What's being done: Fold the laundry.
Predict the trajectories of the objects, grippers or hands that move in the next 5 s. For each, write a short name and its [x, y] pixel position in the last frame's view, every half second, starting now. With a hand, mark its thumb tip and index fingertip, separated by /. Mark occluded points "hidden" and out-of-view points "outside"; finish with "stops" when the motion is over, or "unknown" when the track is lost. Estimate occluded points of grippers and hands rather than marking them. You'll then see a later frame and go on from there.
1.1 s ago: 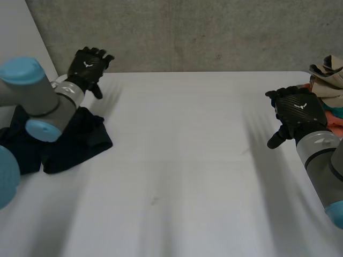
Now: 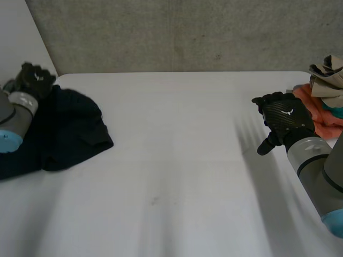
dark green shorts: [54, 134] [90, 146] [127, 159] [148, 166] [162, 130] [188, 90] [203, 126] [217, 163] [217, 163] [196, 64] [180, 116]
left robot hand: [47, 95]/[54, 78] [48, 119]/[62, 93] [48, 143]/[70, 109] [48, 160]/[66, 131] [47, 164]/[54, 149] outside outside [130, 155]/[146, 124] [133, 163]/[146, 145] outside [114, 161]/[124, 146]
right robot hand: [259, 153]/[252, 100] [241, 157]/[225, 109] [222, 160]/[198, 117] [196, 165]/[171, 130] [188, 107]/[177, 86] [221, 41]/[213, 25] [243, 111]/[226, 80] [265, 180]/[240, 135] [240, 191]/[229, 166] [264, 29]/[257, 5] [241, 126]/[231, 108]

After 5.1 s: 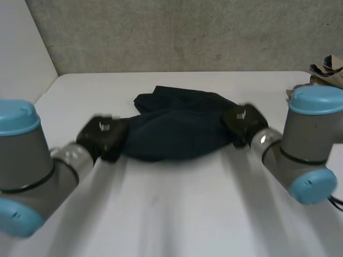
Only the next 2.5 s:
dark green shorts: [177, 126] [193, 194] [185, 72] [182, 74] [183, 144] [185, 187]
left robot hand: [114, 161]/[124, 146] [119, 246]/[132, 228] outside [113, 161]/[122, 146] [110, 181]/[127, 161] [104, 214]/[135, 187]
right robot hand: [237, 146]/[226, 128] [254, 228]/[242, 214] outside [219, 141]/[208, 123] [232, 171]/[221, 155] [254, 221]/[242, 208]

